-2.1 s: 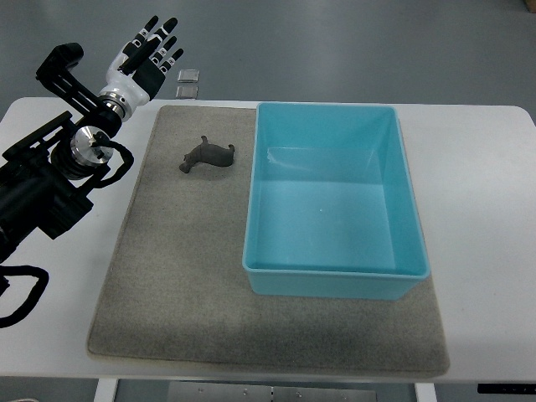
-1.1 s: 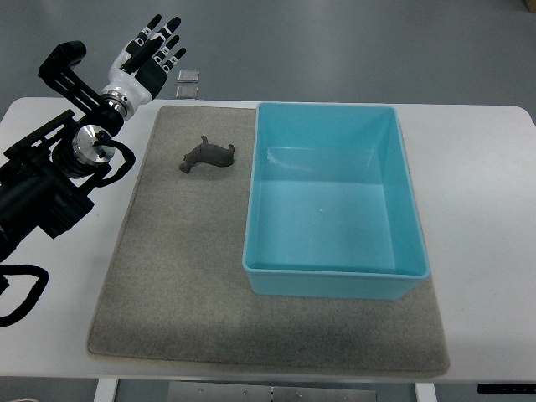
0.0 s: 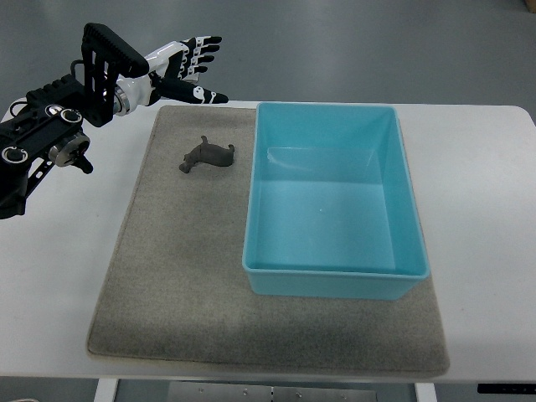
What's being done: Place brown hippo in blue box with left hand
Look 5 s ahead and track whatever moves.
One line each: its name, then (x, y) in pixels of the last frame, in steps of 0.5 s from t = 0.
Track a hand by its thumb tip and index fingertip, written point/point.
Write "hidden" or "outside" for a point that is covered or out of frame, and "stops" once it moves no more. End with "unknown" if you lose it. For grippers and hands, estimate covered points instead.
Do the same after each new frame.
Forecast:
brown toy hippo: (209, 155) (209, 155) (209, 155) (209, 155) (209, 155) (209, 155) (208, 156) (207, 157) (207, 154) (214, 134) (239, 102)
black and white robot hand: (226, 99)/(220, 39) (211, 141)/(229, 81) (199, 167)/(230, 115) (193, 175)/(229, 127) (198, 179)/(235, 134) (202, 180)/(240, 135) (202, 178)/(234, 143) (203, 173)/(227, 149) (205, 166)/(223, 148) (211, 147)/(229, 127) (236, 116)/(256, 96)

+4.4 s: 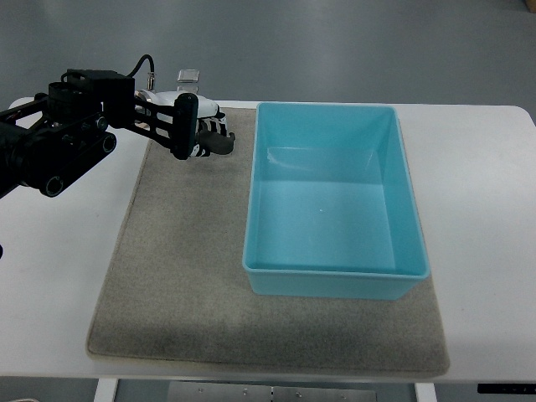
brown toy hippo: (210, 142) (230, 100) (277, 113) (313, 132) (315, 165) (316, 173) (317, 187) (318, 202) stops
black and white robot hand: (208, 154)/(225, 135) (228, 114)/(247, 93) (272, 127)/(295, 106) (307, 146)/(333, 126) (307, 178)/(333, 160) (306, 183)/(335, 166) (306, 185)/(338, 165) (303, 165)/(334, 141) (282, 131)/(303, 99) (258, 103)/(261, 57) (235, 74)/(219, 15)

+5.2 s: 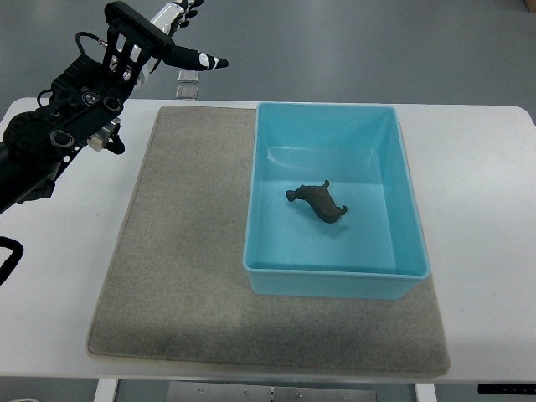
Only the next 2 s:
black and white robot hand: (227, 64)/(204, 0) (202, 38)/(165, 4) (194, 24)/(165, 7) stops

